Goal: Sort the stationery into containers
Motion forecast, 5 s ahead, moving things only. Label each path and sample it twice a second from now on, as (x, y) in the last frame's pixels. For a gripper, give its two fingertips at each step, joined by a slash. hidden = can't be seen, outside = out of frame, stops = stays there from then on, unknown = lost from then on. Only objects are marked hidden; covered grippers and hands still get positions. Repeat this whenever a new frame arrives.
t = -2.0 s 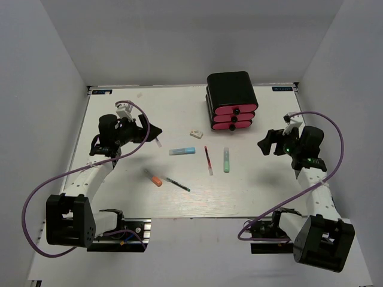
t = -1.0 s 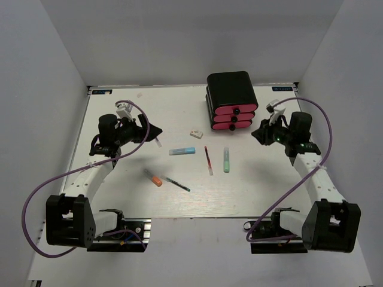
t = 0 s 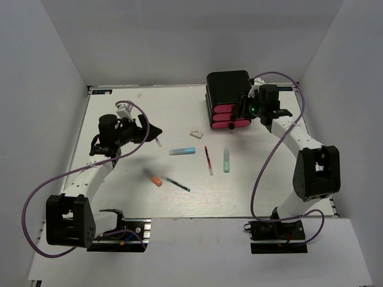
blue highlighter: (182, 151) (182, 151) (182, 151) (182, 151) (182, 151) (182, 152) (187, 143) (200, 123) (222, 111) (236, 115) (237, 126)
pink drawer with black knob: (232, 96) (233, 99) (234, 107) (235, 114) (235, 114) (235, 114) (235, 114) (235, 114) (235, 115) (235, 116) (235, 118)
robot's left gripper: (149, 131)/(161, 130) (149, 131)/(161, 130) (157, 134)/(164, 133) (164, 140)/(173, 140) (174, 143)/(184, 147) (177, 147)/(187, 154) (180, 151)/(183, 153) (198, 119)/(201, 123) (225, 111)/(227, 115) (236, 110)/(239, 114) (230, 107)/(238, 116)
robot's right gripper: (231, 112)/(238, 112) (231, 111)/(236, 111) (233, 124)/(238, 124) (227, 133)/(240, 131) (228, 147)/(236, 141) (229, 156)/(235, 148) (230, 158)/(239, 145) (238, 149)/(238, 149) (250, 138)/(250, 138) (254, 136)/(254, 136) (253, 136)/(255, 135)

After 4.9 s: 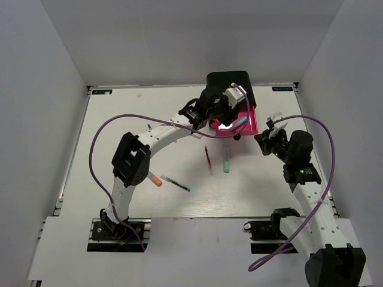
blue highlighter: (237, 124) (238, 130) (238, 133) (238, 133) (238, 133) (238, 133) (238, 133) (238, 133) (238, 133) (238, 133) hidden
robot's left gripper: (230, 108)/(238, 117) (213, 104)/(224, 115) (161, 141)/(177, 148) (145, 140)/(163, 146) (141, 141)/(160, 146) stops
robot's right gripper: (255, 135)/(255, 135) (240, 154)/(245, 147) (230, 181)/(229, 166) (233, 169)/(231, 162) (232, 167)/(227, 157) (227, 167)/(219, 157) (223, 166)/(214, 159) (217, 167)/(214, 164) (218, 177)/(216, 173) (216, 175)/(215, 171) (206, 134)/(206, 129)

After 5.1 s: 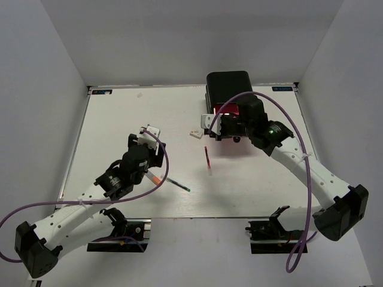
orange highlighter: (151, 176) (151, 176) (151, 176) (151, 176) (151, 176) (152, 175) (152, 166) (188, 125) (223, 115) (234, 121) (235, 124)
robot's left gripper: (142, 143)/(161, 149) (141, 157)/(160, 157) (140, 175)/(158, 168) (146, 181)/(159, 175) (149, 178)/(158, 172) (147, 179)/(156, 174) (148, 175)/(153, 172) (188, 123)/(193, 124) (225, 112)/(228, 115) (230, 112)/(238, 119) (214, 110)/(214, 110)
robot's right gripper: (207, 128)/(207, 123) (221, 125)/(222, 119) (224, 125)/(234, 106) (233, 130)/(233, 130) (241, 136)/(242, 135) (244, 136)/(244, 135) (239, 140)/(251, 131) (247, 134)/(249, 133) (254, 131)/(257, 130) (252, 133)/(261, 129) (242, 146)/(242, 146)

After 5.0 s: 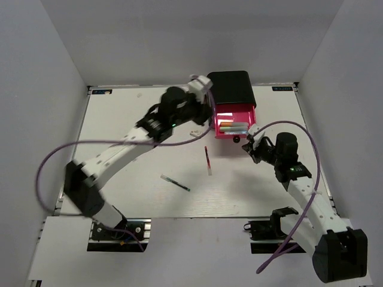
blue highlighter: (238, 133) (238, 132) (238, 131) (237, 122) (237, 119) (237, 119) (237, 119) (237, 119) hidden hidden hidden
green highlighter: (233, 129) (233, 128) (233, 127) (232, 118) (232, 115) (232, 115) (232, 115) (232, 116) (232, 113) (233, 108) (232, 105)
orange highlighter: (235, 124) (234, 124) (234, 122) (233, 113) (233, 111) (233, 111) (233, 111) (233, 111) (233, 108) (234, 104) (234, 100)
black drawer cabinet: (230, 99) (230, 99) (230, 98) (228, 91) (227, 88) (227, 88) (227, 88) (227, 88) (228, 88) stops
pink drawer with black knob: (235, 120) (235, 120) (235, 119) (233, 110) (233, 107) (233, 107) (233, 107) (233, 108) (233, 105) (234, 100) (233, 97)
pink drawer with black knob: (230, 105) (230, 104) (229, 103) (227, 96) (227, 93) (227, 93) (227, 93) (227, 93) (227, 93) stops
robot's left gripper: (214, 110)/(214, 110) (149, 144)/(166, 149) (145, 153)/(163, 159) (147, 153)/(165, 159) stops
robot's right gripper: (242, 146)/(242, 146) (238, 147)/(238, 147) (240, 138)/(240, 138) (239, 124)/(239, 124) (236, 123)/(238, 115) (237, 127)/(238, 118) (239, 126)/(240, 118) (241, 121)/(241, 120) (240, 117)/(240, 116) (240, 112)/(241, 111) (240, 109)/(240, 108)

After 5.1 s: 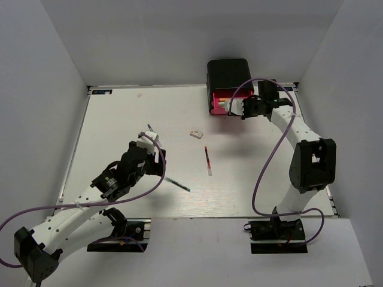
pink drawer with black knob: (233, 96) (231, 91) (231, 87) (231, 87) (231, 87) (231, 86) (231, 83) stops
robot's right gripper: (240, 108)/(240, 107) (239, 100)/(239, 93) (239, 82)/(239, 81) (237, 109)/(237, 109) (239, 105)/(239, 105) (240, 96)/(240, 96) (238, 97)/(238, 97) (238, 93)/(238, 93) (232, 112)/(241, 98) (229, 110)/(237, 105) (226, 107)/(236, 104)

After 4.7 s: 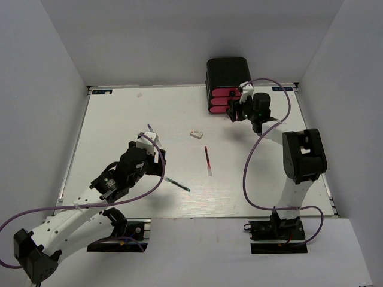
pink drawer with black knob: (229, 90) (229, 90) (229, 90) (229, 90) (230, 97) (231, 103) stops
robot's left gripper: (147, 155)/(165, 161) (147, 155)/(165, 161) (147, 155)/(165, 161) (147, 155)/(165, 161) (147, 155)/(165, 160) (147, 154)/(165, 160) (149, 158)/(168, 161) (151, 143)/(165, 141) (152, 136)/(162, 134) (147, 139)/(156, 137) (151, 138)/(152, 137)
robot's right gripper: (227, 112)/(236, 108) (227, 107)/(237, 106) (227, 105)/(235, 104) (228, 104)/(233, 104) (230, 111)/(235, 111) (227, 117)/(240, 116) (229, 128)/(241, 124) (226, 139)/(239, 128) (236, 135)/(237, 134) stops

